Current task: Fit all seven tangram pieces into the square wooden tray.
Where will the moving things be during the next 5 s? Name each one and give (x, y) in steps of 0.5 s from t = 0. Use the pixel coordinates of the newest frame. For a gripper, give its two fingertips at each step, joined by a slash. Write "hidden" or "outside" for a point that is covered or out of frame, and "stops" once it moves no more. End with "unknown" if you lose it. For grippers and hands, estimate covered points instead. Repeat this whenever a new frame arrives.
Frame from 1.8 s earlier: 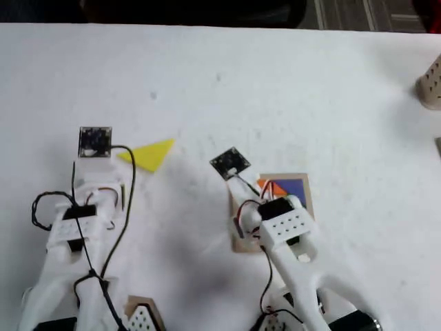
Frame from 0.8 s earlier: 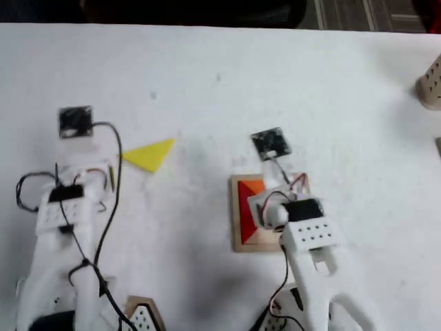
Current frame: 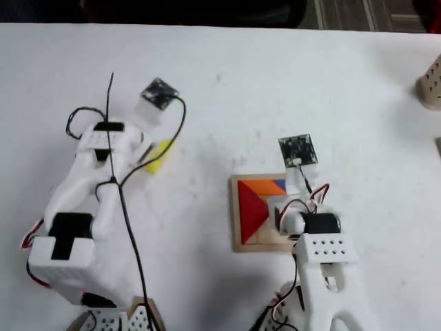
yellow triangle tangram piece: (148, 154) (148, 154) (148, 154) (146, 154) (146, 155) (149, 157) (156, 166) (163, 173) (170, 178) (172, 177) (174, 179)
left gripper: (136, 157)/(146, 165) (141, 159)/(168, 179) (141, 155)/(169, 174) (133, 160)/(156, 180) (141, 159)/(166, 177) (145, 156)/(171, 171) (150, 164)/(176, 172) (160, 175)/(187, 183) (164, 182)/(192, 193) (163, 179)/(189, 188) (164, 180)/(188, 190)

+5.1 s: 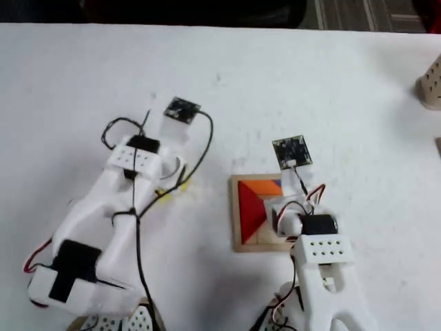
yellow triangle tangram piece: (174, 180) (174, 180) (174, 180) (176, 172) (176, 165) (176, 160) (177, 154) (177, 150) stops
left gripper: (164, 181)/(188, 191) (162, 180)/(198, 189) (162, 181)/(199, 191) (164, 179)/(193, 186) (164, 171)/(196, 176) (164, 162)/(202, 165) (164, 153)/(205, 155) (166, 148)/(200, 149) (167, 146)/(196, 149) (164, 142)/(193, 142) (162, 138)/(191, 134)

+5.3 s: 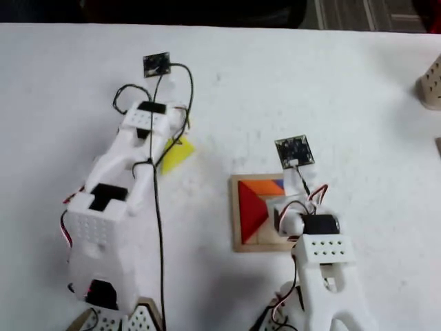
yellow triangle tangram piece: (176, 148) (176, 148) (176, 148) (176, 150) (175, 167) (174, 192) (173, 202) (172, 206) stops
left gripper: (164, 134)/(191, 130) (166, 141)/(186, 139) (166, 136)/(185, 134) (167, 140)/(186, 139) (167, 155)/(186, 154) (166, 178)/(185, 179) (162, 186)/(186, 187) (159, 190)/(191, 188) (154, 191)/(198, 184) (152, 195)/(196, 186) (153, 198)/(194, 188)

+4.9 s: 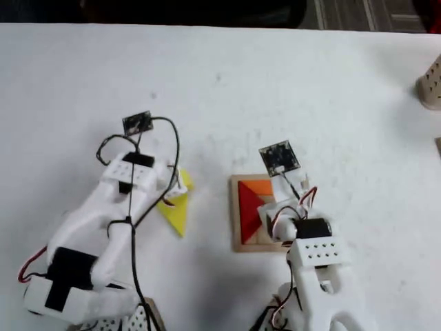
left gripper: (154, 198)/(195, 188) (153, 199)/(196, 187) (155, 202)/(213, 187) (160, 205)/(220, 190) (160, 204)/(227, 183) (151, 202)/(238, 174) (141, 206)/(242, 186) (134, 205)/(242, 186) (129, 192)/(238, 182) (126, 179)/(195, 183) (128, 178)/(138, 180)

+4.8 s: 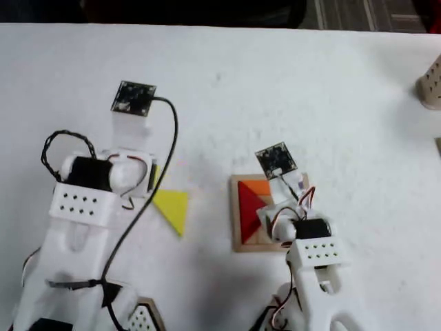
yellow triangle tangram piece: (172, 206) (172, 206) (172, 206) (172, 206) (172, 206) (172, 206) (173, 203) (173, 198) stops
left gripper: (127, 177)/(141, 179) (133, 185)/(143, 187) (147, 206)/(169, 210) (148, 206)/(175, 210) (150, 203)/(177, 208) (154, 204)/(185, 207) (158, 199)/(191, 202) (162, 191)/(195, 195) (166, 195)/(200, 200) (165, 190)/(200, 192) (166, 191)/(203, 194)
right gripper: (285, 216)/(280, 218) (285, 216)/(280, 218) (285, 216)/(279, 218) (284, 216)/(278, 218) (283, 217)/(278, 219) (283, 218)/(277, 220) (281, 219)/(276, 222) (280, 220)/(275, 223) stops

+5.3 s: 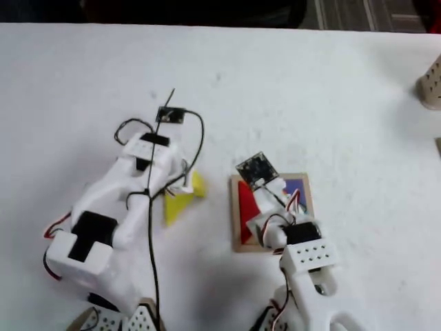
yellow triangle tangram piece: (175, 197) (174, 198) (175, 198) (179, 199) (181, 200) (179, 199) (181, 193) (185, 190) (185, 195) (186, 206) (186, 222)
left gripper: (167, 192)/(205, 197) (169, 193)/(201, 199) (170, 193)/(202, 200) (173, 193)/(205, 202) (176, 194)/(208, 205) (173, 195)/(206, 204) (174, 189)/(202, 197) (175, 182)/(199, 190) (181, 184)/(201, 190) (183, 194)/(203, 202) (183, 207)/(204, 218)

